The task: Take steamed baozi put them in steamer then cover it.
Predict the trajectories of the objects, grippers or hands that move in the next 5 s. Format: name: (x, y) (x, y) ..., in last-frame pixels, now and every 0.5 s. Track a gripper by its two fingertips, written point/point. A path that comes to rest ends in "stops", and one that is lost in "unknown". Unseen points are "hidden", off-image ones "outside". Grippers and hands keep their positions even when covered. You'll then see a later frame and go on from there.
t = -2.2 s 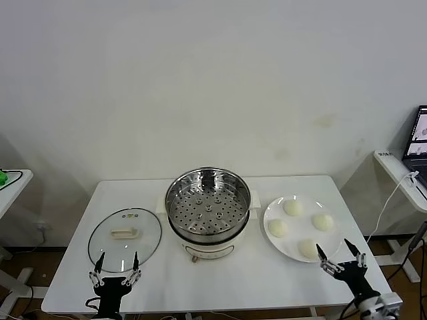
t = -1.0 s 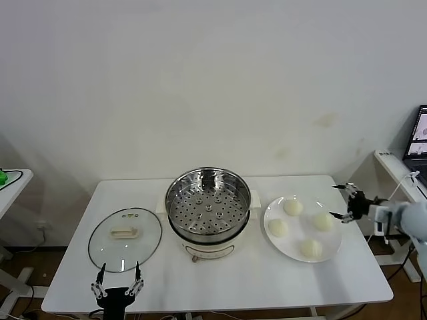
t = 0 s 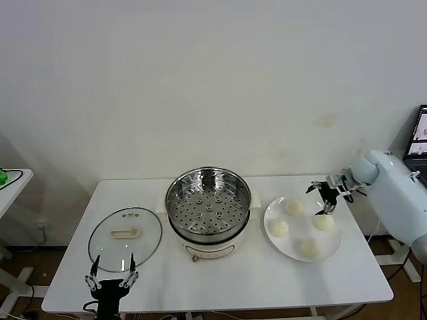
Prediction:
white baozi: (293, 207) (293, 207) (293, 207) (293, 207) (293, 207) (296, 201) (293, 170) (256, 142) (226, 151) (216, 170) (209, 181)
robot's left gripper: (99, 257)/(132, 256) (98, 253)/(131, 251) (96, 252)/(129, 250) (95, 252)/(128, 249) (95, 252)/(128, 249) (94, 252)/(128, 250) (94, 253)/(127, 250) (88, 254)/(121, 250) (82, 256)/(115, 251) (74, 256)/(108, 250) (71, 258)/(105, 250)
robot's right gripper: (305, 196)/(313, 216) (299, 199)/(307, 218) (292, 200)/(299, 218) (291, 203)/(298, 219) (293, 204)/(298, 218) (295, 196)/(300, 208) (286, 154)/(291, 167) (240, 129)/(248, 143) (216, 154)/(229, 165) (209, 173)/(223, 180) (202, 182)/(217, 187)

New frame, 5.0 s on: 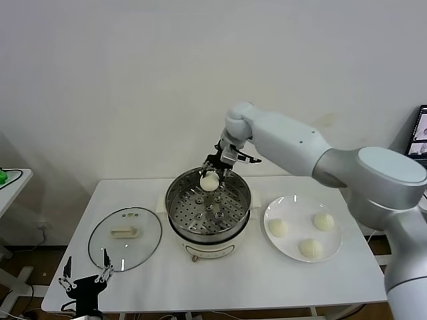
robot's left gripper: (71, 258)/(105, 250) (70, 258)/(104, 251) (68, 259)/(103, 252) (72, 258)/(107, 251) (84, 253)/(118, 248) (93, 252)/(125, 248) (97, 252)/(129, 249) (94, 252)/(126, 248) stops
robot's right gripper: (202, 182)/(217, 187) (199, 186)/(214, 191) (196, 183)/(218, 190) (195, 156)/(218, 166) (238, 134)/(258, 150) (271, 165)/(287, 184) (280, 198)/(295, 216) (278, 215)/(293, 233) (276, 221)/(290, 239) (273, 222)/(286, 239) (277, 227)/(284, 236)

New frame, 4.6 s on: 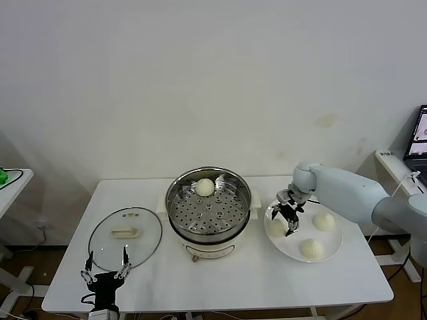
white baozi: (278, 227) (280, 222) (281, 217) (264, 179) (230, 169) (202, 184) (187, 199) (186, 205) stops
robot's left gripper: (93, 253)/(125, 249) (94, 252)/(125, 248) (95, 251)/(126, 247) (97, 248)/(129, 245) (96, 246)/(128, 243) (91, 245)/(123, 241) (88, 241)/(121, 237) (88, 241)/(120, 236) (88, 241)/(120, 237) (90, 242)/(122, 238) (94, 246)/(126, 244)
robot's right gripper: (274, 223)/(285, 239) (277, 227)/(283, 236) (278, 209)/(284, 218) (261, 168)/(268, 177) (220, 167)/(227, 177) (192, 185)/(199, 196) (186, 198)/(191, 209) (186, 203)/(191, 213) (183, 197)/(191, 214) (192, 174)/(203, 195) (250, 137)/(264, 159)

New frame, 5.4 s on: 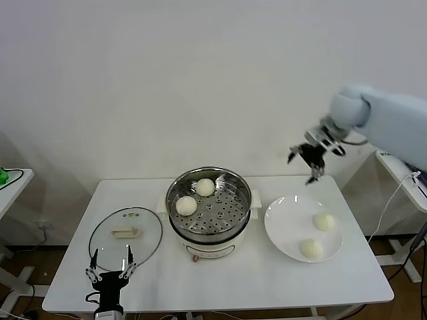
white baozi: (310, 248) (310, 248) (310, 248) (310, 248) (311, 246) (313, 238) (283, 222) (244, 206) (205, 189) (203, 209) (205, 222)
robot's left gripper: (97, 250)/(129, 247) (95, 253)/(127, 250) (94, 253)/(126, 250) (95, 253)/(127, 250) (94, 252)/(126, 250) (94, 252)/(126, 249) (94, 250)/(126, 247) (87, 249)/(119, 245) (82, 251)/(115, 246) stops
robot's right gripper: (293, 174)/(309, 195) (300, 218)/(315, 239) (306, 236)/(321, 257) (304, 239)/(318, 260) (304, 241)/(315, 258) (309, 236)/(317, 248) (292, 182)/(300, 195) (233, 159)/(243, 171) (197, 189)/(212, 198) (195, 210)/(212, 215) (196, 226)/(213, 229)

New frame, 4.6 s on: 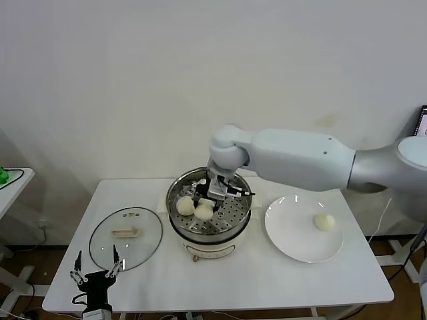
white baozi: (204, 212) (205, 225) stops
white baozi: (324, 221) (324, 221) (324, 221) (324, 221) (324, 221) (324, 221) (324, 221) (324, 221) (324, 221) (324, 221) (307, 187)
robot's left gripper: (81, 252)/(114, 247) (81, 252)/(114, 247) (81, 252)/(114, 247) (83, 251)/(116, 246) (87, 246)/(120, 242) (92, 245)/(125, 242) (92, 244)/(124, 242) stops
robot's right gripper: (196, 213)/(212, 218) (197, 226)/(213, 229) (194, 222)/(219, 226) (197, 190)/(222, 198) (252, 154)/(273, 169) (314, 191)/(330, 211) (329, 211)/(341, 231) (321, 211)/(332, 231) (320, 215)/(331, 234) (321, 220)/(327, 231) (312, 198)/(317, 208)

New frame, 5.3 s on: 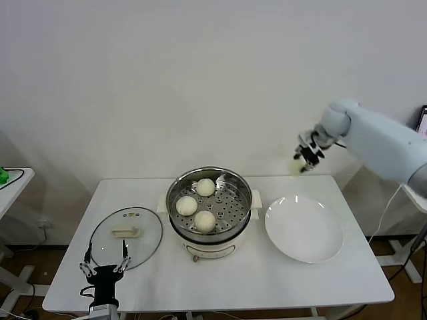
white baozi: (297, 166) (239, 155) (213, 179) (223, 187) (228, 193) (229, 197) (230, 199) (230, 200) stops
robot's left gripper: (91, 245)/(123, 242) (89, 243)/(121, 240) (86, 241)/(119, 237) (86, 240)/(119, 236) (87, 240)/(119, 236) (87, 241)/(119, 237) (86, 241)/(118, 237) (86, 242)/(118, 237) (85, 242)/(117, 237) (84, 241)/(116, 237) (81, 238)/(113, 235)
robot's right gripper: (292, 162)/(297, 173) (233, 154)/(240, 166) (212, 177)/(219, 189) (222, 186)/(227, 198) (228, 192)/(232, 204) (228, 195)/(232, 206) (229, 198)/(233, 209) (229, 199)/(233, 211) (226, 193)/(234, 213) (226, 184)/(233, 205) (220, 154)/(223, 178)

